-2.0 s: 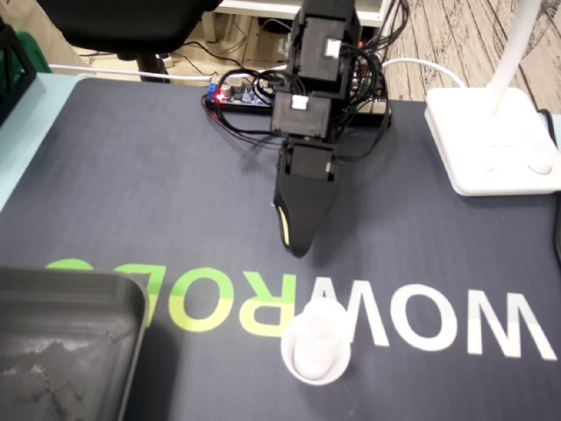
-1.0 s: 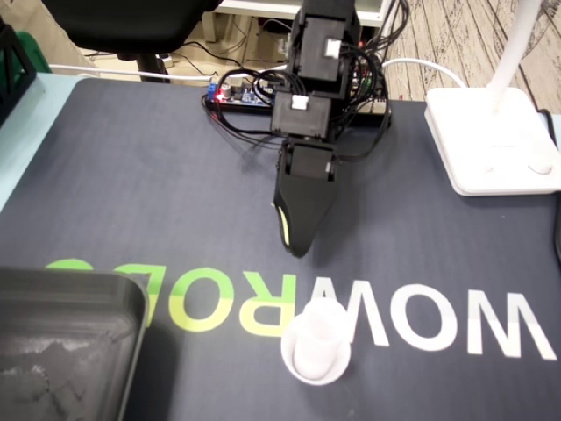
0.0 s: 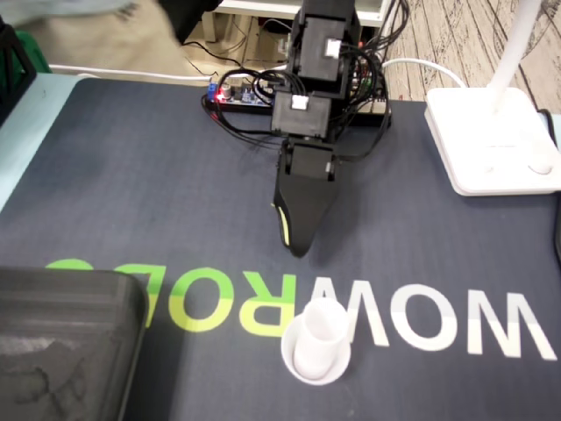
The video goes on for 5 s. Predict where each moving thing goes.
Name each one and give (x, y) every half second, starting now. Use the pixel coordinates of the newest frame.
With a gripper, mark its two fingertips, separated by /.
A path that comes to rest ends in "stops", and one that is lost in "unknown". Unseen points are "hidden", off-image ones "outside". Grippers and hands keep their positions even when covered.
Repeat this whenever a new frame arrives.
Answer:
black robot gripper: (294, 252)/(300, 255) (294, 252)/(300, 255) (294, 252)/(300, 255) (294, 252)/(300, 255) (292, 253)/(301, 255) (288, 255)/(304, 255) (283, 256)/(309, 253) (267, 240)/(345, 231) (277, 250)/(367, 250) (280, 295)/(371, 298) (286, 329)/(373, 331)

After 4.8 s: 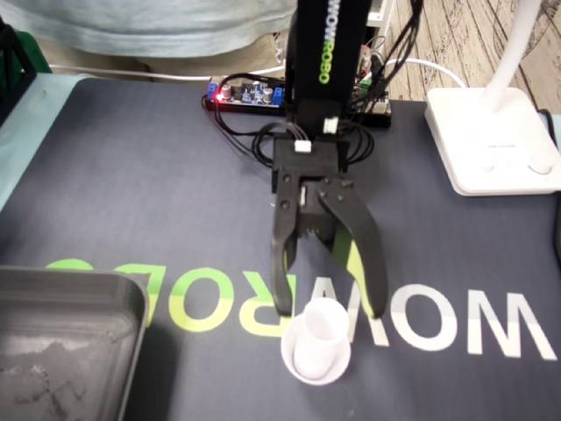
white hourglass-shaped measuring cup: (320, 339) (320, 339) (319, 339) (319, 340) (321, 341) (326, 317) (248, 298) hidden hidden hidden (233, 284)
black robot gripper: (286, 316)/(374, 318) (286, 348)/(371, 351) (290, 369)/(356, 372) (295, 386)/(344, 390) (304, 389)/(343, 392) (306, 367)/(354, 368) (204, 355)/(252, 363) outside outside outside (193, 334)/(224, 335)

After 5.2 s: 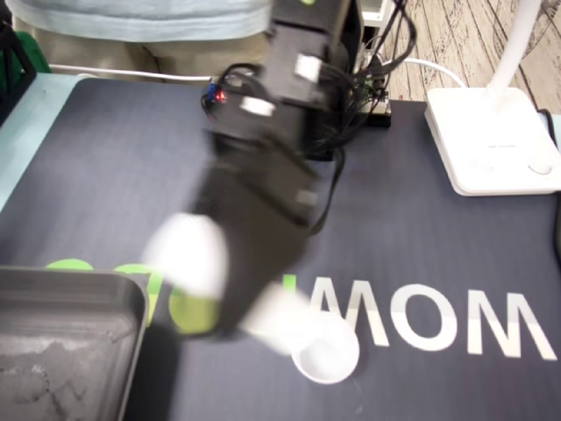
white hourglass-shaped measuring cup: (233, 284) (307, 294) (336, 315) (338, 326) (335, 336) (330, 341) stops
black robot gripper: (193, 334)/(224, 335) (279, 344)/(322, 348) (315, 364)/(359, 369) (318, 379)/(360, 383) (321, 365)/(377, 367) (333, 306)/(423, 301) (325, 244)/(408, 210) (303, 252)/(328, 245) (293, 253)/(295, 256) stops

